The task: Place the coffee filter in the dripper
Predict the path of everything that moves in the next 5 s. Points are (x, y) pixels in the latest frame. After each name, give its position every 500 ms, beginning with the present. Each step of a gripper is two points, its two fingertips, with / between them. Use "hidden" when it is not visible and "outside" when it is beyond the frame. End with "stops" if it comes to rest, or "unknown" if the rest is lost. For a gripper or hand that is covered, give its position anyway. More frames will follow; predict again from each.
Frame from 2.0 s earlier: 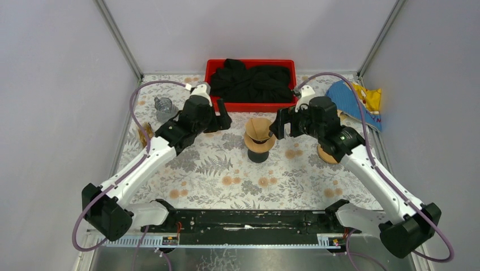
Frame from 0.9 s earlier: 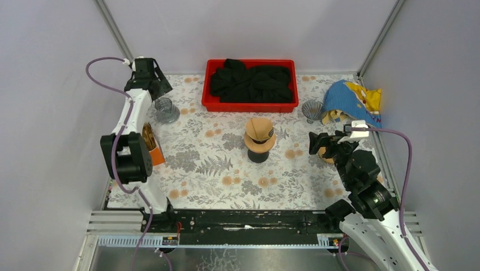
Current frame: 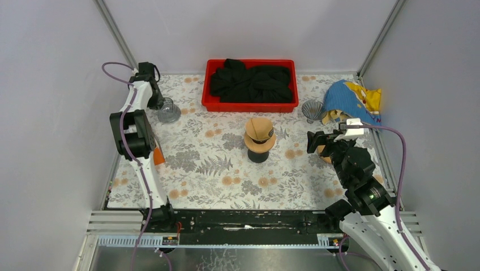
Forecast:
glass carafe: (168, 112) (182, 118) (196, 124) (212, 142) (218, 156) (218, 160) stops
robot's left gripper: (153, 108)/(156, 107) (161, 108)/(162, 107) (181, 118)/(182, 118) (202, 138)/(203, 138) (208, 153)/(209, 153) (209, 156)/(210, 156) (205, 155)/(210, 155) (208, 156)/(213, 156) (205, 149)/(218, 148) (184, 140)/(207, 138) (174, 140)/(197, 137)
robot's right gripper: (309, 132)/(333, 130) (309, 131)/(334, 130) (310, 131)/(334, 130) (310, 132)/(334, 130) (307, 133)/(331, 131) (303, 135)/(326, 133) (300, 136)/(323, 134) (300, 137)/(323, 137) (301, 141)/(324, 142) (287, 151)/(306, 150) (268, 162)/(284, 154)

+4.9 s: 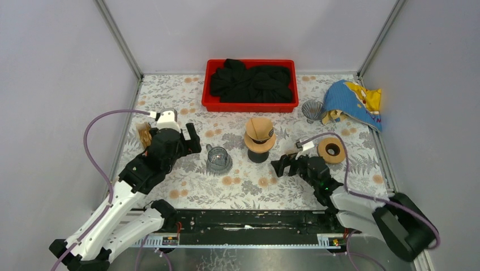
glass carafe: (218, 160) (218, 160) (218, 160) (218, 160) (218, 160) (218, 160) (218, 160) (229, 162) (239, 164) stops
filter-lined dripper on black stand: (259, 139) (259, 139) (259, 137) (263, 131) (265, 126) stops
robot's left gripper: (174, 140)/(198, 137) (171, 141)/(194, 137) (171, 141)/(194, 137) (171, 141)/(194, 137) (178, 142)/(201, 139) (194, 149)/(215, 146) (204, 156)/(222, 153) (217, 160)/(235, 158) (228, 165)/(245, 164) (225, 158)/(244, 157) (195, 134)/(218, 135)
robot's right gripper: (271, 161)/(288, 155) (256, 158)/(272, 147) (255, 148)/(272, 139) (257, 140)/(276, 134) (259, 138)/(278, 132) (269, 144)/(288, 139) (280, 146)/(300, 145) (306, 142)/(327, 149) (324, 143)/(342, 156) (334, 149)/(347, 164) (335, 149)/(345, 161)

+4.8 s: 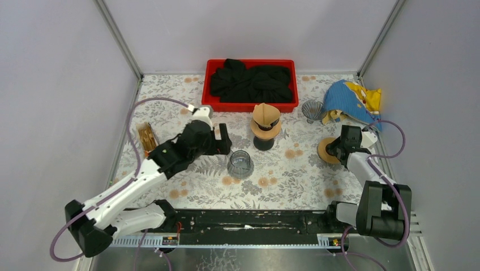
wooden ring holder: (331, 150) (331, 150) (329, 149) (324, 148) (304, 147) (273, 155) (254, 158) (241, 158) stops
robot's left gripper: (209, 141)/(231, 142) (183, 137)/(207, 137) (176, 138)/(200, 136) (178, 138)/(202, 136) stops
robot's right gripper: (335, 149)/(346, 161) (334, 151)/(344, 162) (334, 153)/(341, 160) (327, 151)/(334, 158) (309, 149)/(318, 153) (277, 154)/(287, 154) (254, 155)/(264, 153) (245, 155)/(255, 152) (245, 157)/(255, 154) (243, 157)/(255, 154) (244, 154)/(261, 149)

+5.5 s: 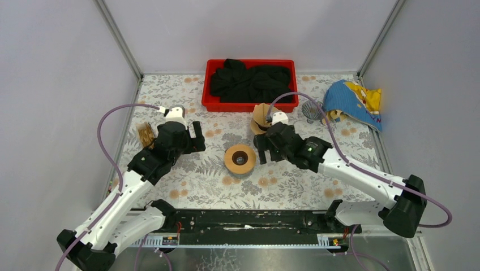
ribbed glass dripper cone: (312, 111) (312, 111) (312, 111) (312, 111) (312, 112) (311, 114) (307, 124) (290, 139) (267, 149) (247, 150) (240, 150)
robot's left gripper: (180, 139)/(204, 138) (180, 139)/(203, 137) (179, 138)/(201, 136) (180, 138)/(201, 135) (180, 138)/(202, 135) (183, 138)/(204, 135) (189, 138)/(209, 137) (197, 139)/(216, 139) (201, 139)/(219, 140) stops
robot's right gripper: (261, 154)/(283, 147) (297, 131)/(320, 134) (312, 114)/(331, 124) (319, 109)/(330, 118) (318, 115)/(323, 120) (320, 120)/(321, 121) (318, 128)/(319, 128) (299, 143)/(300, 143) (276, 155)/(277, 155) (255, 149)/(256, 149) (250, 148)/(251, 148)

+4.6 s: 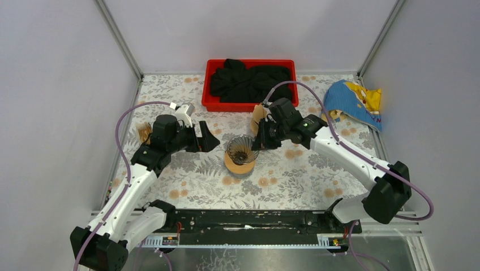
robot's left gripper: (203, 140)/(220, 141) (206, 140)/(222, 141) (219, 148)/(232, 147) (225, 148)/(233, 148) (229, 147)/(232, 147) (232, 148)/(233, 148) (231, 148)/(233, 148) (232, 151)/(234, 151) (237, 154)/(240, 154) (231, 155)/(240, 155) (214, 145)/(231, 145)
robot's right gripper: (253, 149)/(254, 149) (250, 148)/(251, 148) (250, 150)/(250, 150) (249, 150)/(250, 150) (248, 150)/(249, 150) (249, 150)/(250, 150) (249, 150)/(250, 150) (249, 151)/(250, 151) (254, 153)/(256, 153) (253, 154)/(261, 152) (253, 147)/(269, 143)

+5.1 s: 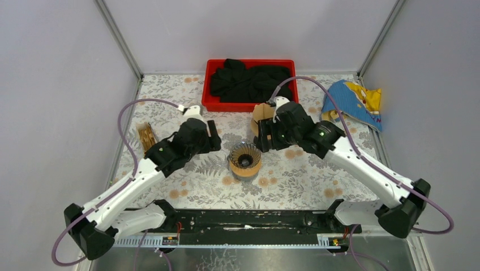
brown paper coffee filter: (149, 138) hidden hidden hidden hidden (149, 138) (149, 138) (149, 138) (149, 138) (148, 135) (148, 128)
robot's left gripper: (204, 141)/(221, 139) (165, 133)/(183, 127) (142, 132)/(157, 124) (138, 128)/(146, 123) (139, 129)/(147, 125) (141, 131)/(148, 127) (144, 130)/(147, 128) (145, 130)/(147, 129) (145, 129)/(145, 129) (137, 123)/(137, 123) (141, 118)/(141, 118)
robot's right gripper: (257, 145)/(275, 141) (272, 150)/(293, 142) (275, 150)/(296, 142) stops

